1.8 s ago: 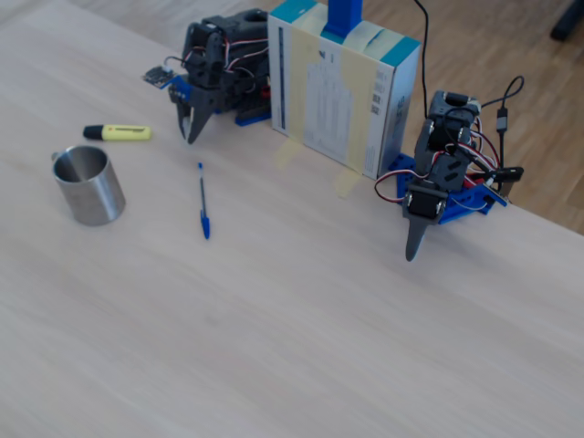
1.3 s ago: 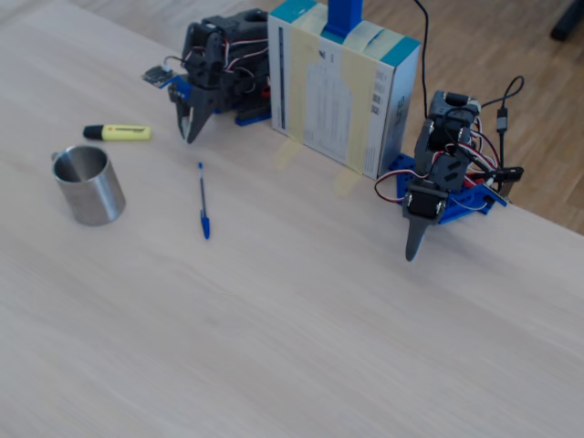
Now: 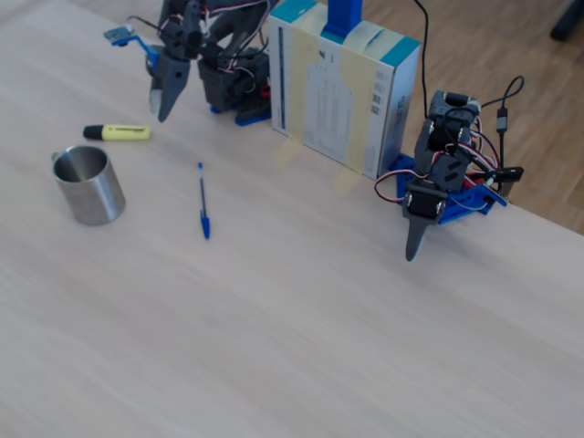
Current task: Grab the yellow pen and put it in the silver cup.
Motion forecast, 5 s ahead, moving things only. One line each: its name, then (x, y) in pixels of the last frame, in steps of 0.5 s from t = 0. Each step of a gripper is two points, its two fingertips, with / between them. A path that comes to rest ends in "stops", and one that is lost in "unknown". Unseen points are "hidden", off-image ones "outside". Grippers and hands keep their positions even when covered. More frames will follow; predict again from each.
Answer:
gripper: (150, 126)/(154, 123) (128, 116)/(139, 111) (108, 114)/(123, 108) (100, 130)/(115, 123) (85, 127)/(101, 121) (84, 126)/(102, 120) (98, 136)/(114, 128) (114, 144)/(129, 134) (118, 153)/(134, 142) (115, 155)/(131, 145) (113, 154)/(120, 149)

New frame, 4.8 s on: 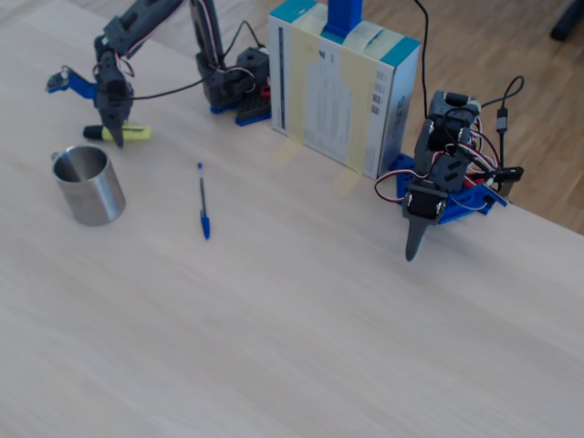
yellow highlighter pen: (117, 133) (115, 137) (118, 141) (114, 136) (106, 130) (87, 125) (55, 111) (41, 103) (36, 99) (41, 95) (53, 116)
gripper: (115, 155)/(129, 146) (113, 154)/(120, 150) (112, 153)/(118, 149) (106, 147)/(113, 143) (102, 144)/(108, 141) (81, 138)/(86, 136) (50, 122)/(53, 121) (39, 114)/(39, 114) (32, 106)/(30, 105) (36, 99)/(32, 99) (52, 122)/(47, 123)

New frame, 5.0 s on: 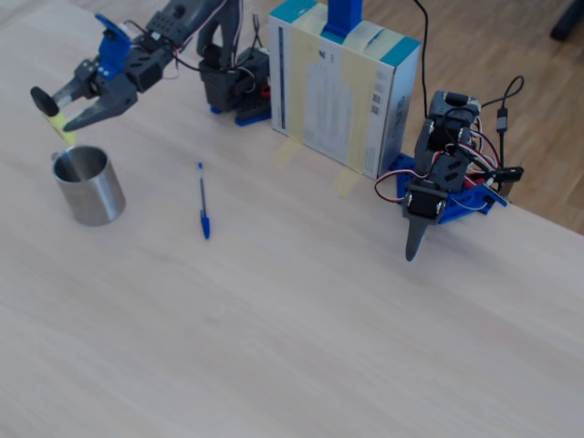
yellow highlighter pen: (53, 116) (61, 139) (62, 149) (62, 160) (63, 171) (63, 171) (72, 177) (78, 181) stops
gripper: (52, 122)/(47, 123) (60, 146)/(56, 146) (63, 167)/(59, 167) (63, 177)/(60, 175) (60, 180)/(58, 179) (60, 180)/(58, 179) (61, 176)/(53, 173) (59, 167)/(47, 165) (59, 163)/(46, 162) (64, 142)/(48, 144) (71, 117)/(53, 122)

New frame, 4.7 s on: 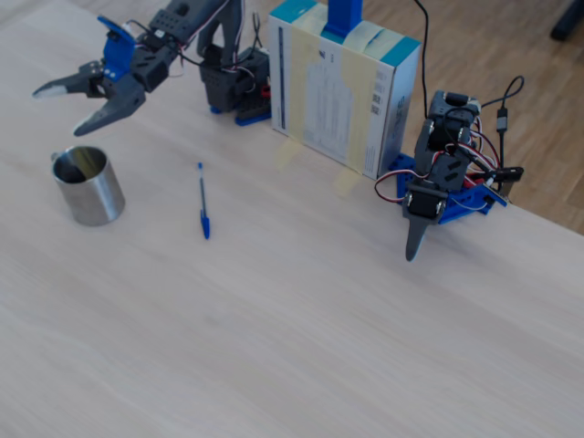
gripper: (64, 129)/(47, 132) (77, 110)/(58, 116) (98, 98)/(78, 107) (114, 100)/(97, 113) (124, 111)/(110, 125) (139, 133)/(130, 139) (163, 150)/(158, 147) (186, 152)/(183, 141) (187, 152)/(184, 141) (188, 152)/(188, 151) (188, 152)/(188, 152)

